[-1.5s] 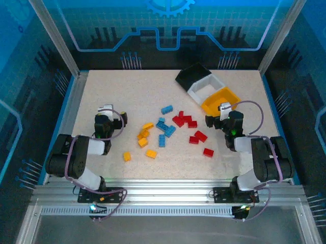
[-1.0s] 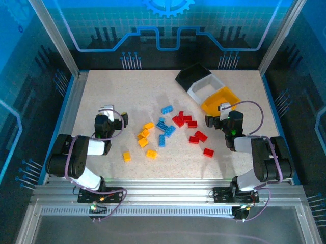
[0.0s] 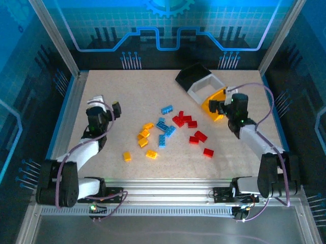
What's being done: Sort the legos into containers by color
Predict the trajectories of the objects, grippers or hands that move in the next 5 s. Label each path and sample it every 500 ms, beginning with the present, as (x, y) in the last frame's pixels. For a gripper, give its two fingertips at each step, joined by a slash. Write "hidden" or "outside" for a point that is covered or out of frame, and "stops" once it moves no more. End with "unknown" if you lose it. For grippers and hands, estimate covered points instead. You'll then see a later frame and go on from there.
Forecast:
red lego brick: (208, 152) (208, 152) (208, 152) (208, 152) (206, 153) (202, 155) (200, 155) (200, 155) (203, 141) (211, 114) (217, 104)
robot's left gripper: (96, 107)/(114, 103) (97, 114)/(114, 105) (120, 127)/(136, 122) (120, 132)/(136, 126) (120, 132)/(136, 126) (119, 135)/(135, 129) (119, 136)/(135, 130) (119, 138)/(135, 131) (119, 139)/(134, 132) (119, 139)/(134, 132) (117, 142)/(133, 135)
robot's right gripper: (213, 101)/(231, 100) (209, 111)/(226, 115) (202, 143)/(219, 148) (198, 146)/(215, 151) (197, 148)/(213, 151) (190, 155)/(206, 155) (194, 157)/(207, 155) (196, 154)/(202, 152) (194, 144)/(200, 143) (210, 108)/(215, 111) (216, 100)/(221, 103)

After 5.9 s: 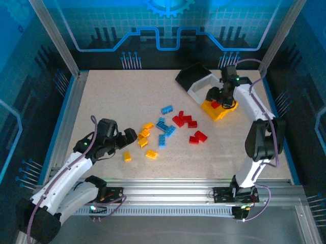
red lego brick: (201, 136) (201, 136) (201, 136) (202, 137) (203, 137) (202, 136) (203, 131) (209, 122) (217, 114) (225, 106) hidden
red lego brick: (194, 140) (194, 140) (192, 138) (188, 134) stops
robot's left gripper: (119, 145)/(134, 136) (123, 143)/(137, 135) (123, 143)/(137, 135) (122, 144)/(137, 136) (122, 146)/(136, 138) (122, 147)/(136, 138) (124, 146)/(138, 138) (125, 140)/(140, 131) (125, 137)/(141, 129) (131, 138)/(146, 131) (130, 142)/(144, 134)
robot's right gripper: (209, 100)/(220, 104) (196, 140)/(209, 140) (202, 142)/(213, 141) (200, 141)/(211, 140) (199, 138)/(209, 136) (198, 136)/(205, 135) (198, 132)/(203, 131) (213, 103)/(218, 106) (215, 95)/(221, 100) (203, 97)/(213, 102) (182, 109)/(195, 109)

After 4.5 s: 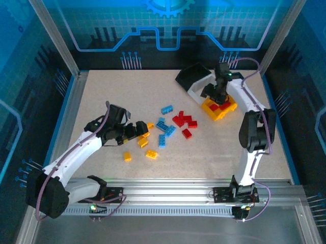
red lego brick: (187, 134) (187, 134) (187, 134) (187, 134) (187, 134) (187, 135) (186, 136) (187, 136) (187, 133) (217, 102) (218, 111)
robot's left gripper: (131, 138)/(146, 131) (130, 142)/(144, 134) (129, 146)/(143, 137) (131, 145)/(144, 136) (131, 146)/(144, 137) (130, 147)/(143, 138) (129, 150)/(142, 140) (129, 150)/(142, 140) (129, 151)/(143, 141) (132, 146)/(146, 137) (129, 150)/(144, 142)
robot's right gripper: (204, 97)/(214, 102) (182, 108)/(195, 109) (173, 124)/(186, 122) (179, 136)/(191, 132) (180, 136)/(191, 134) (182, 135)/(190, 133) (183, 135)/(190, 133) (182, 137)/(191, 134) (184, 134)/(190, 133) (212, 100)/(218, 101) (215, 100)/(225, 103)

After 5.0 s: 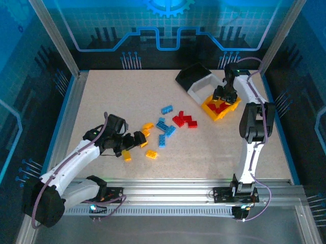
red lego brick: (212, 107) hidden hidden hidden hidden (209, 109) (203, 114) (197, 119) (193, 123) (193, 123) hidden
red lego brick: (225, 106) hidden hidden hidden hidden (222, 107) (215, 109) (208, 112) (203, 113) stops
red lego brick: (218, 111) (218, 112) (218, 112) (219, 112) (219, 112) (218, 114) (213, 118) (208, 122) (205, 125) (205, 125) hidden
red lego brick: (193, 124) (193, 124) (193, 124) (193, 124) (193, 124) (193, 125) (193, 129) (193, 132) stops
red lego brick: (187, 119) (187, 119) (187, 119) (187, 119) (187, 119) (187, 121) (186, 125) (186, 129) stops
red lego brick: (181, 115) (181, 115) (181, 115) (181, 115) (181, 115) (180, 117) (177, 121) (174, 125) (172, 127) stops
red lego brick: (178, 121) (178, 121) (178, 121) (178, 121) (178, 121) (177, 123) (175, 127) (173, 131) (172, 133) stops
yellow lego brick: (127, 157) (127, 157) (127, 157) (128, 152) (129, 145) (131, 138) (134, 134) (136, 129) (142, 119) (154, 107) (159, 105)
blue lego brick: (167, 110) (167, 110) (167, 110) (167, 110) (167, 110) (166, 111) (162, 116) (158, 120) (155, 123) stops
blue lego brick: (161, 121) (161, 121) (161, 121) (161, 121) (161, 121) (161, 122) (159, 124) (157, 127) stops
blue lego brick: (162, 127) (162, 127) (162, 127) (162, 127) (162, 127) (162, 128) (160, 130) (159, 133) stops
blue lego brick: (170, 131) (170, 131) (170, 131) (170, 131) (170, 131) (170, 133) (169, 136) (168, 139) stops
black bin: (193, 78) (193, 78) (193, 78) (193, 78) (193, 78) (188, 81) (176, 90) (165, 98) (157, 103) stops
white bin: (206, 90) (206, 90) (206, 90) (206, 90) (206, 90) (203, 92) (193, 99) (184, 105) (178, 109) stops
yellow bin: (221, 103) (221, 103) (221, 103) (221, 103) (221, 103) (218, 105) (211, 109) (204, 113) (200, 116) stops
robot's left gripper: (129, 150)/(144, 142) (119, 158)/(134, 151) (122, 159)/(133, 156) (124, 158)/(130, 156) (127, 146)/(133, 144) (128, 141)/(133, 140) (127, 141)/(132, 139) (132, 133)/(137, 132) (139, 122)/(145, 120) (151, 102)/(157, 101) (147, 105)/(158, 104)
robot's right gripper: (215, 100)/(225, 103) (189, 120)/(200, 120) (187, 120)/(198, 121) (193, 113)/(205, 116) (222, 110)/(231, 119) (224, 105)/(232, 112) (221, 110)/(224, 112) (210, 115)/(214, 116) (206, 115)/(212, 117) (205, 115)/(215, 118) (195, 127)/(206, 129)

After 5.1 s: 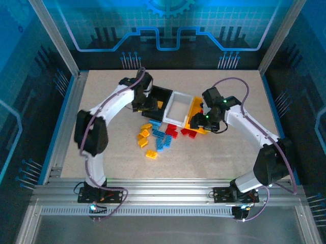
yellow lego brick: (145, 133) (145, 133) (145, 133) (144, 133) (142, 132) (149, 107) (153, 105) stops
robot's left gripper: (142, 110)/(154, 110) (133, 134)/(145, 134) (137, 130)/(148, 132) (141, 131)/(148, 132) (139, 130)/(146, 131) (145, 103)/(152, 103) (147, 99)/(157, 97) (135, 129)/(146, 129) (144, 152)/(154, 154) (146, 154)/(157, 156) (146, 154)/(155, 156)
robot's right gripper: (193, 128)/(204, 130) (185, 133)/(196, 134) (184, 134)/(195, 135) (185, 133)/(196, 135) (185, 133)/(196, 135) (185, 133)/(196, 135) (187, 136)/(198, 137) (182, 138)/(193, 138) (180, 137)/(192, 138) (184, 140)/(196, 140) (185, 140)/(196, 140)

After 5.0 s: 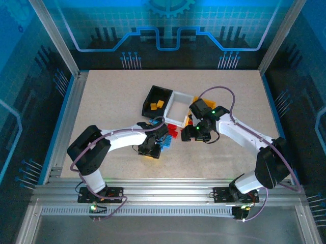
yellow lego brick: (150, 154) (150, 142) (150, 121) (153, 107) (155, 102) (157, 109) stops
robot's left gripper: (146, 154)/(155, 156) (148, 143)/(157, 145) (152, 118)/(159, 114) (154, 103)/(159, 97) (154, 103)/(161, 95) (148, 106)/(159, 97) (132, 142)/(149, 137) (134, 148)/(150, 139) (137, 148)/(150, 141) (139, 147)/(149, 142) (141, 147)/(147, 143)

